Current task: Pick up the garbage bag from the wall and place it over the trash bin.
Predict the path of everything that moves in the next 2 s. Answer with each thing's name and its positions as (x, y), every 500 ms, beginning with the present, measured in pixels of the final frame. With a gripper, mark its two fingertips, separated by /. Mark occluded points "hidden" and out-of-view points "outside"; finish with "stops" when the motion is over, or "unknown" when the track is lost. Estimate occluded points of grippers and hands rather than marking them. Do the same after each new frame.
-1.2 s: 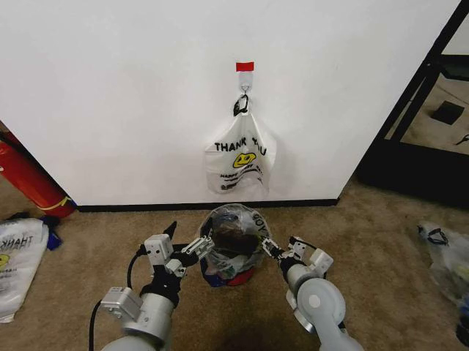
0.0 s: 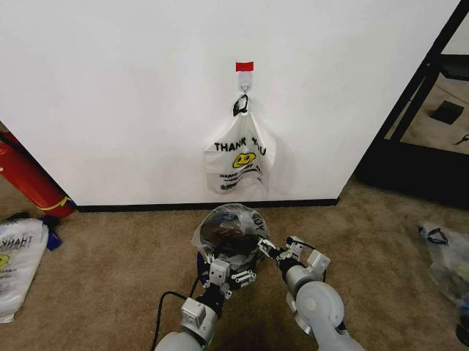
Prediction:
robot's left gripper: (226, 243)/(255, 254) (222, 251)/(249, 261) (216, 238)/(246, 249) (145, 194)/(180, 194) (111, 208)/(152, 209)
robot's right gripper: (279, 248)/(259, 236) (278, 245)/(258, 233) (286, 239)/(266, 226) (358, 217)/(321, 212) (385, 233)/(338, 230)

